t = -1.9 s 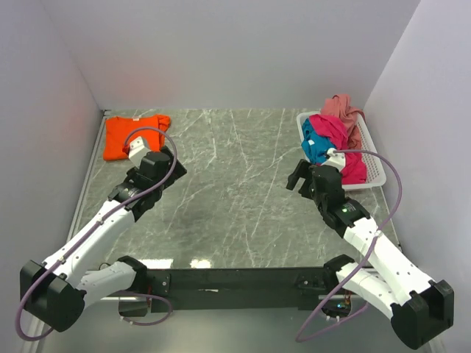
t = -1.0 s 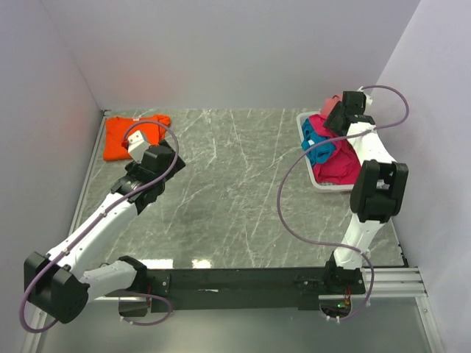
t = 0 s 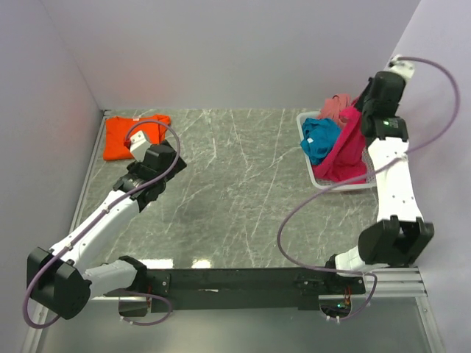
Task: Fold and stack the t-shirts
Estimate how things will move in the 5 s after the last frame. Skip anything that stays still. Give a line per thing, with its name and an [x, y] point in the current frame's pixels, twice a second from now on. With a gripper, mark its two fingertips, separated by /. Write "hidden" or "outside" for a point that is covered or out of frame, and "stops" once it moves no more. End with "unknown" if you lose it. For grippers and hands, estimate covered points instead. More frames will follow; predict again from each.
magenta t-shirt: [344, 150] [341, 154] [339, 157] [342, 155] [358, 146] [341, 118] [224, 147] [220, 174] stops
robot's left gripper: [157, 174]/[178, 159] [160, 172]/[181, 157] [159, 172]/[181, 157] [159, 173]/[180, 158] [158, 172]/[179, 157] [157, 172]/[177, 155] [148, 177]/[167, 158] [162, 180]/[179, 165] [179, 165]/[190, 157] [187, 161]/[187, 161] [183, 153]/[183, 153]
robot's right gripper: [367, 98]/[367, 98] [401, 29]/[401, 29] [348, 139]/[363, 148] [344, 156]/[348, 159] [381, 114]/[381, 114] [329, 19]/[329, 19] [256, 101]/[256, 101] [270, 179]/[286, 178] [267, 175]/[284, 175] [261, 171]/[276, 171] [244, 169]/[256, 165]

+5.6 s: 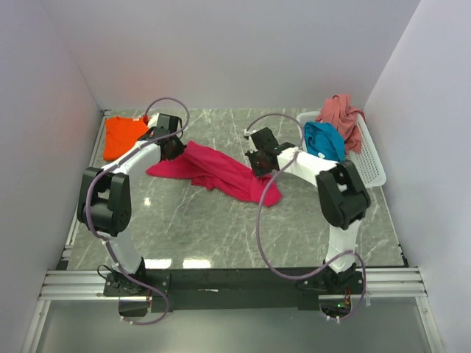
magenta t-shirt: [219, 173] [216, 151] [217, 151] [225, 186] [228, 198] [224, 196] [224, 201] [224, 205] stops
robot's left gripper: [180, 152]/[180, 152] [142, 113]/[142, 113] [51, 98]/[51, 98] [97, 89]/[97, 89] [153, 141]/[153, 141] [159, 138]/[159, 138] [152, 145]/[152, 145] [146, 159]/[146, 159] [141, 178]/[146, 170] [141, 169]/[153, 148] [160, 166]/[175, 150]
robot's right gripper: [256, 174]/[256, 174] [298, 124]/[298, 124] [399, 100]/[399, 100] [365, 79]/[365, 79] [281, 115]/[281, 115] [275, 129]/[275, 129] [282, 147]/[282, 147] [287, 163]/[287, 163] [282, 199]/[286, 200] [262, 176]/[282, 180] [242, 177]/[262, 177]

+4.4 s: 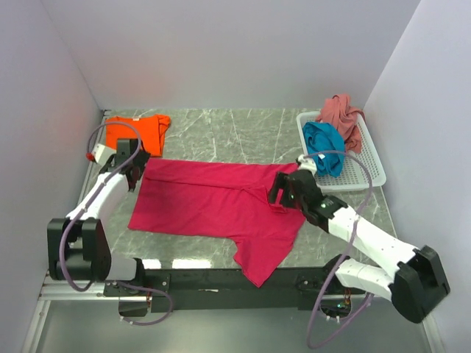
magenta t-shirt: [224, 207] [224, 207] [224, 207] [223, 208] [223, 209] [223, 210] [221, 202] [220, 196] stops
robot's left gripper: [132, 181]/[143, 159] [160, 164]/[175, 147] [155, 173]/[170, 157] [149, 179]/[165, 161] [142, 175]/[158, 156] [148, 170]/[164, 153] [148, 172]/[162, 155] [144, 163]/[158, 146] [130, 191]/[141, 167] [134, 230]/[140, 218] [137, 217]/[137, 217]
robot's right gripper: [269, 193]/[289, 197] [243, 173]/[262, 175] [248, 182]/[266, 181] [257, 196]/[257, 196] [249, 218]/[263, 213] [256, 182]/[276, 183] [256, 171]/[275, 174] [257, 160]/[275, 163] [249, 174]/[270, 174] [253, 220]/[274, 214] [249, 265]/[263, 252]

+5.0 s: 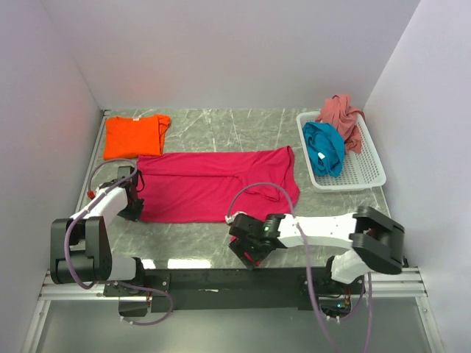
magenta t-shirt: [220, 194] [219, 191] [217, 183] [215, 176] [215, 174] [215, 175] [220, 179] [225, 182] stops
robot's left gripper: [137, 217]/[137, 217] [137, 215]/[137, 215] [137, 190]/[137, 190] [141, 175]/[141, 173] [136, 178]/[146, 158] [140, 172]/[153, 154] [173, 218]/[191, 201] [184, 237]/[205, 219] [160, 245]/[175, 226] [174, 232]/[176, 230] [167, 234]/[167, 234]
robot's right gripper: [248, 265]/[263, 252] [260, 239]/[260, 239] [266, 193]/[266, 193] [267, 156]/[267, 156] [262, 160]/[280, 158] [253, 182]/[271, 184] [239, 151]/[255, 151] [238, 138]/[255, 132] [211, 234]/[224, 215] [205, 260]/[215, 241] [207, 254]/[207, 254]

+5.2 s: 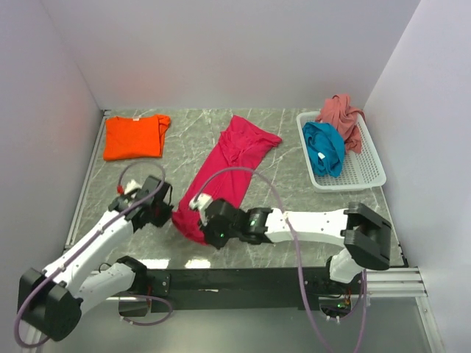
magenta t-shirt: [224, 176] [230, 167] [232, 161] [233, 161] [232, 164] [227, 180] [229, 176] [234, 172] [236, 171] [236, 170] [225, 165]
robot's left gripper: [170, 216]/[170, 216] [195, 160]/[195, 160] [201, 154]/[217, 142] [177, 190]/[194, 177] [192, 182]/[192, 182] [175, 199]/[175, 199] [196, 155]/[196, 155] [221, 140]/[223, 139] [206, 147]/[226, 143] [210, 157]/[228, 160] [223, 158]/[223, 158]
robot's right gripper: [206, 240]/[206, 240] [232, 184]/[232, 184] [240, 167]/[250, 166] [223, 209]/[233, 201] [229, 207]/[233, 204] [222, 225]/[222, 225] [246, 189]/[246, 189] [265, 170]/[266, 170] [258, 166]/[273, 166] [259, 173]/[275, 172] [266, 171]/[283, 169]

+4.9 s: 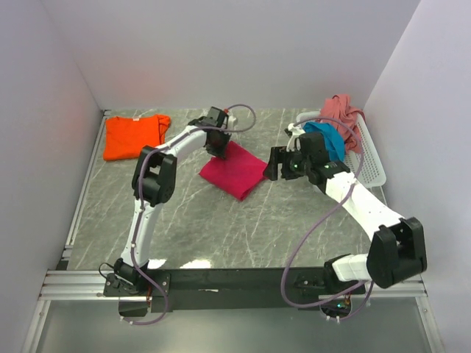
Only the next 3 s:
magenta t-shirt: [235, 170] [196, 152] [171, 139] [155, 131] [139, 130] [135, 132] [132, 132]
robot's left gripper: [222, 158]/[224, 159] [191, 144]/[191, 144] [158, 121]/[158, 121] [142, 108]/[142, 108] [112, 118]/[113, 118] [95, 123]/[118, 110] [147, 142]/[169, 129]
robot's right gripper: [264, 173]/[280, 171] [273, 170]/[291, 168] [275, 169]/[293, 168] [276, 169]/[294, 168] [275, 172]/[293, 171] [276, 167]/[295, 167] [282, 176]/[302, 178]

